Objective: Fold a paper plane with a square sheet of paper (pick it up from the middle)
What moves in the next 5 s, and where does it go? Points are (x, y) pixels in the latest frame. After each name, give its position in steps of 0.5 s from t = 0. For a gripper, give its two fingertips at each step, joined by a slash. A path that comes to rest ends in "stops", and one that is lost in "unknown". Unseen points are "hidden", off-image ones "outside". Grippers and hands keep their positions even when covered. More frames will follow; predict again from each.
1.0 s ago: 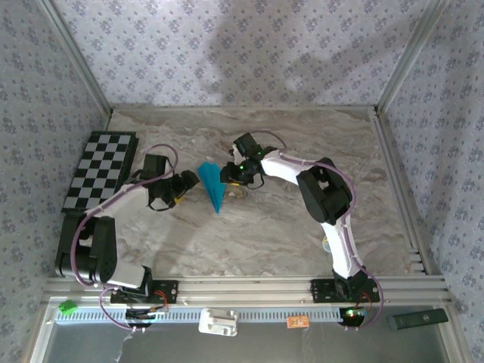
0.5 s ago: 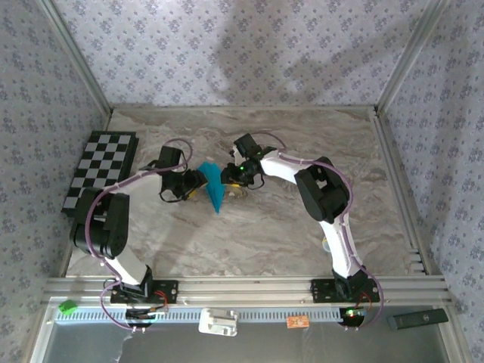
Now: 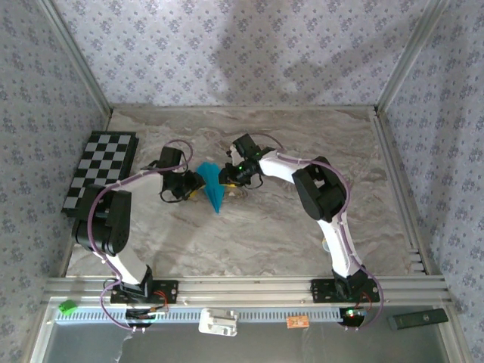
blue paper plane: (211, 183) (210, 183) (213, 184) (216, 184) (216, 184) (217, 184) (217, 184) (219, 185) (218, 185) (217, 186) (223, 170)
robot's left gripper: (196, 192)/(203, 186) (194, 193)/(200, 188) (193, 197)/(197, 194) (201, 191)/(207, 186) (205, 193)/(213, 187) (207, 192)/(215, 186) (215, 195)/(222, 191) (217, 196)/(225, 193) (216, 196)/(222, 194) (216, 195)/(217, 195) (221, 176)/(222, 175)
robot's right gripper: (220, 183)/(225, 184) (222, 183)/(222, 183) (228, 186)/(228, 186) (229, 186)/(229, 186) (229, 186)/(229, 186) (229, 186)/(229, 186) (229, 186)/(229, 186) (228, 184)/(228, 184) (228, 183)/(228, 184) (226, 180)/(233, 182) (258, 159)/(270, 163)

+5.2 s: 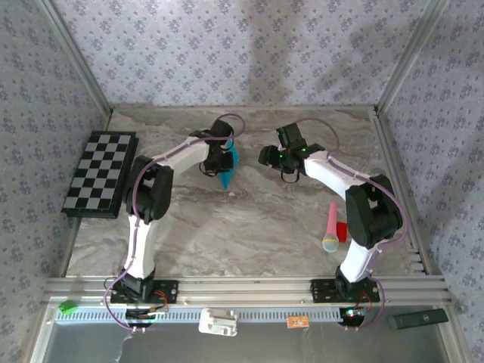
robot's left gripper: (224, 171)/(225, 170) (224, 169)/(227, 169) (224, 170)/(229, 170) (225, 170)/(233, 170) (225, 169)/(234, 168) (225, 170)/(234, 169) (225, 169)/(237, 168) (222, 157)/(238, 155) (168, 146)/(195, 137) (113, 190)/(139, 176) (124, 184)/(150, 176)
robot's right gripper: (263, 159)/(276, 164) (266, 160)/(279, 165) (266, 161)/(278, 165) (266, 161)/(278, 166) (265, 163)/(282, 169) (265, 161)/(283, 168) (265, 161)/(283, 168) (267, 159)/(285, 166) (281, 132)/(308, 137) (321, 155)/(348, 161) (326, 163)/(353, 167)

